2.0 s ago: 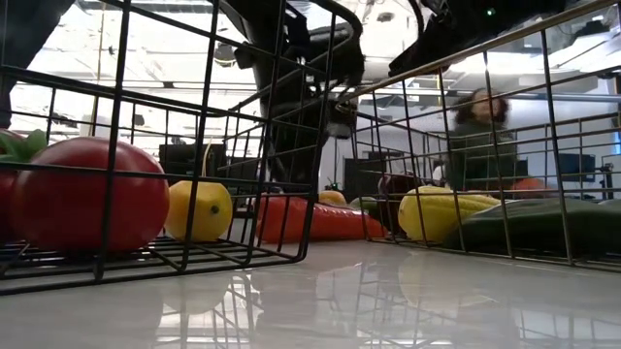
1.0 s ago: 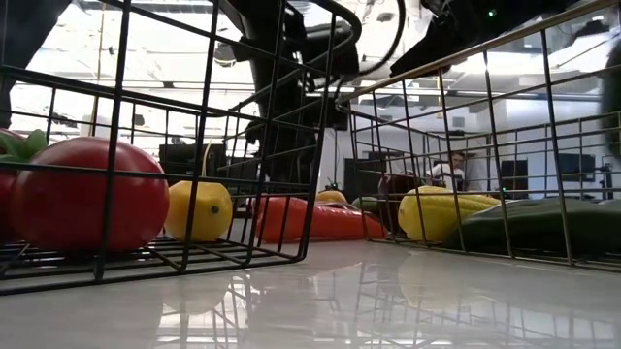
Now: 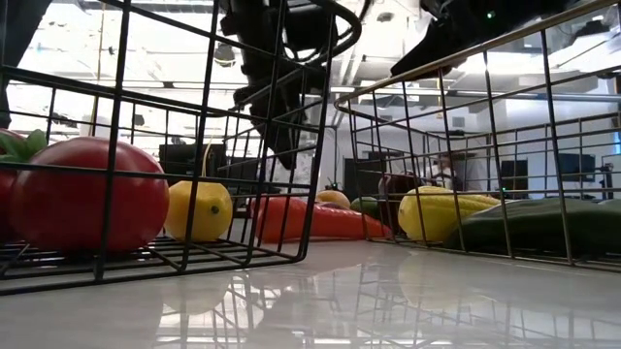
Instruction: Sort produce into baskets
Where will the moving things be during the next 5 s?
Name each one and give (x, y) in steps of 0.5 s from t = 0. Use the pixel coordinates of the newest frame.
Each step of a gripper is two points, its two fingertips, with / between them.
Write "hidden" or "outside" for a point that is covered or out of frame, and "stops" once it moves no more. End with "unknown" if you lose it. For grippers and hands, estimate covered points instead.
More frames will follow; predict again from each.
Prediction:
red and green pepper: (312, 213) (312, 213) (312, 213) (312, 213) (312, 191) (351, 119) (396, 50) (443, 78) (464, 194) stops
large yellow lemon: (331, 205) (331, 205) (339, 206) (348, 207) stops
robot's left gripper: (292, 170)/(290, 170) (307, 190)/(294, 194) (307, 212)/(290, 219) (308, 221)/(299, 226) (295, 188)/(288, 193) (305, 136)/(301, 138) (388, 65)/(385, 55) (428, 50)/(431, 33) (391, 85)/(393, 79) (354, 151)/(363, 146) (349, 176)/(362, 174)
robot's right gripper: (391, 73)/(392, 81) (391, 74)/(392, 82) (391, 75)/(392, 83) (392, 75)/(392, 83) (392, 75)/(392, 83) (426, 64)/(429, 71) (428, 68)/(433, 74) (430, 68)/(435, 75) (430, 70)/(435, 77) (426, 64)/(431, 72) (406, 58)/(410, 67)

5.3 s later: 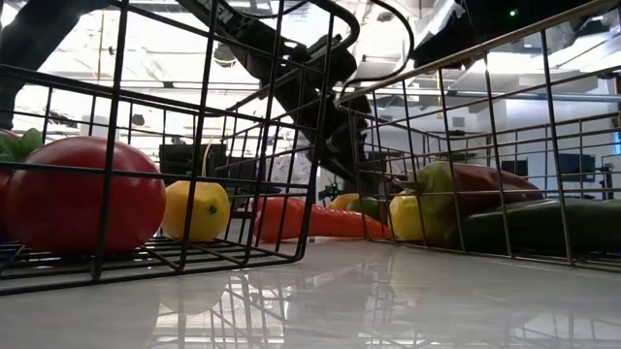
large yellow lemon: (348, 207) (346, 207) (343, 198) (347, 90) (268, 15) (237, 64) (223, 142) (207, 205) (189, 205) stops
black wire basket: (160, 147) (160, 147) (160, 147) (160, 147) (160, 147) (160, 147) (160, 147) (158, 147) (147, 147) stops
robot's left gripper: (360, 184)/(373, 185) (355, 219)/(366, 222) (353, 203)/(360, 208) (358, 110)/(359, 95) (302, 26)/outside (228, 79)/(197, 32) (259, 101)/(252, 81) (282, 161)/(290, 142) (300, 203)/(309, 182) (305, 235)/(311, 224) (300, 226)/(299, 229)

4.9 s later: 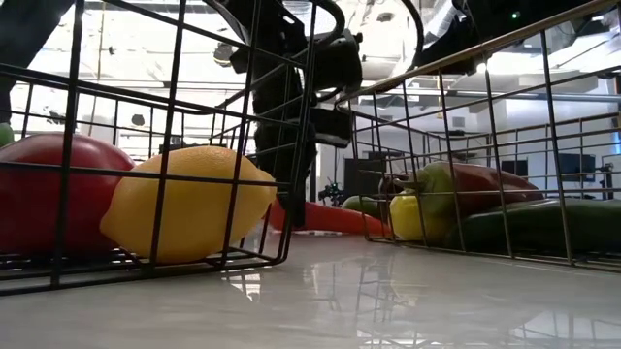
red and green pepper: (464, 197) (464, 197) (464, 197) (464, 197) (462, 196) (460, 195) (466, 194) (480, 193) (485, 192) stops
orange carrot: (322, 217) (316, 216) (348, 163) (414, 82) (484, 95) (531, 189) (538, 191) (549, 192) stops
green lime: (361, 212) (361, 212) (361, 212) (361, 212) (361, 212) (361, 212) (349, 212) (319, 212) (310, 211) (291, 211) hidden
gold wire basket: (487, 157) (487, 157) (487, 157) (487, 157) (487, 157) (487, 157) (490, 157) (498, 157) stops
robot's left gripper: (299, 227)/(299, 229) (300, 225)/(298, 228) (285, 159)/(283, 161) (369, 80)/(372, 67) (434, 99)/(445, 78) (368, 133)/(378, 127) (356, 182)/(370, 182) (363, 221)/(379, 222) (350, 185)/(360, 188) (315, 210)/(323, 216) (316, 198)/(325, 201)
robot's right gripper: (413, 64)/(415, 73) (413, 65)/(416, 74) (414, 68)/(417, 77) (428, 62)/(432, 69) (446, 49)/(449, 59) (446, 50)/(449, 61) (446, 45)/(448, 57) (446, 42)/(447, 54) (446, 44)/(448, 56) (444, 46)/(446, 58) (435, 53)/(437, 64)

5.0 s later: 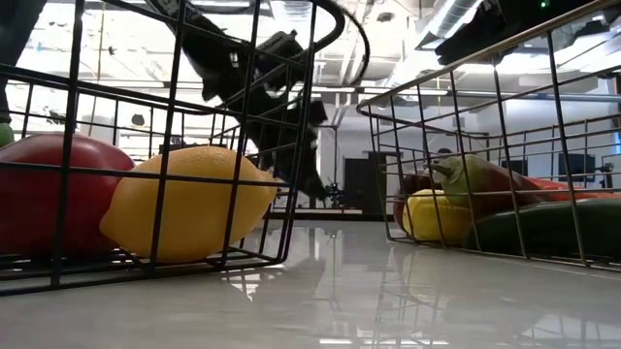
large yellow lemon: (189, 205) (189, 205) (189, 205) (189, 205) (189, 205) (189, 205) (189, 205) (189, 205) (189, 205) (180, 208) (207, 209)
green lime: hidden hidden (285, 210) (306, 211) (324, 211) (311, 144) (298, 77) (264, 25) (148, 31) hidden hidden
black wire basket: (147, 147) (147, 147) (147, 147) (147, 147) (147, 147) (147, 147) (147, 147) (147, 147) (147, 147) (147, 147) (162, 147)
robot's left gripper: (316, 198)/(325, 201) (280, 177)/(291, 180) (272, 208)/(282, 214) (287, 205)/(301, 213) (318, 215)/(333, 223) (325, 209)/(339, 216) (332, 169)/(341, 169) (290, 9)/outside (200, 72)/(167, 14) (221, 98)/(196, 49) (281, 85)/(263, 66)
robot's right gripper: (435, 53)/(437, 64) (433, 50)/(436, 61) (434, 51)/(436, 62) (433, 49)/(436, 60) (433, 46)/(435, 57) (433, 46)/(435, 57) (433, 47)/(435, 58) (433, 49)/(436, 60) (433, 47)/(435, 58) (433, 47)/(436, 59) (426, 107)/(435, 110)

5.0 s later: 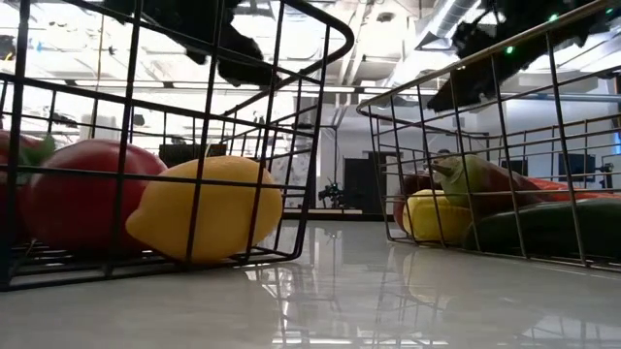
red and green pepper: (485, 192) (485, 192) (485, 192) (485, 192) (485, 192) (485, 192) (485, 192) (483, 194) (477, 200) stops
orange carrot: (553, 192) (553, 192) (553, 192) (553, 192) (553, 192) (553, 192) (553, 192) (539, 190) (516, 186) stops
round orange fruit: hidden hidden hidden hidden hidden (411, 206) (411, 206) (400, 205) (373, 202) (383, 203) (375, 204)
gold wire basket: (502, 157) (502, 157) (502, 157) (502, 157) (502, 157) (502, 157) (502, 157) (497, 154) (488, 150) stops
robot's left gripper: (281, 85)/(263, 66) (303, 58)/(310, 46) (301, 63)/(309, 50) (298, 68)/(307, 57) (290, 90)/(296, 83) (310, 135)/(312, 126) (340, 167)/(342, 164) (346, 173)/(348, 171) (355, 163)/(357, 160) (343, 193)/(350, 195) (347, 206)/(352, 210)
robot's right gripper: (426, 107)/(435, 110) (436, 152)/(450, 154) (459, 183)/(477, 181) (425, 189)/(440, 197) (416, 135)/(423, 150) (458, 160)/(466, 170) (507, 195)/(504, 200) (461, 198)/(455, 203) (442, 195)/(437, 198) (415, 199)/(411, 199) (404, 218)/(400, 217)

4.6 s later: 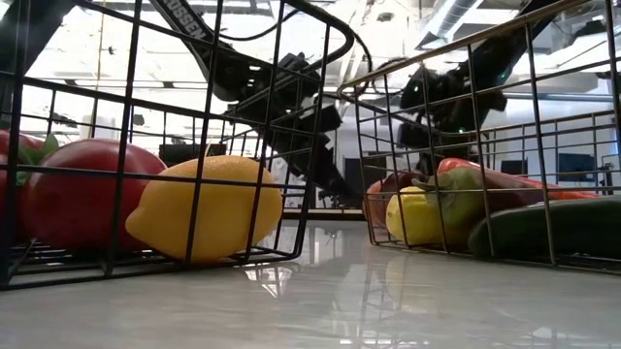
round orange fruit: (386, 204) (373, 204) (365, 201) (362, 176) (357, 108) (326, 25) (257, 1) (161, 73) (88, 183) (79, 184) (70, 185)
robot's left gripper: (344, 196)/(350, 197) (344, 206)/(351, 210) (350, 205)/(354, 212) (350, 200)/(356, 204) (347, 131)/(351, 126) (325, 39)/(316, 12) (264, 39)/outside (163, 86)/(123, 48) (212, 76)/(197, 64) (302, 92)/(306, 83) (354, 165)/(361, 166)
robot's right gripper: (416, 209)/(412, 209) (400, 216)/(397, 215) (386, 217)/(379, 212) (376, 199)/(370, 195) (372, 108)/(366, 114) (355, 40)/(341, 59) outside/(272, 22) (248, 11)/(238, 45) (333, 8)/(318, 35) (392, 119)/(384, 127) (423, 165)/(415, 171)

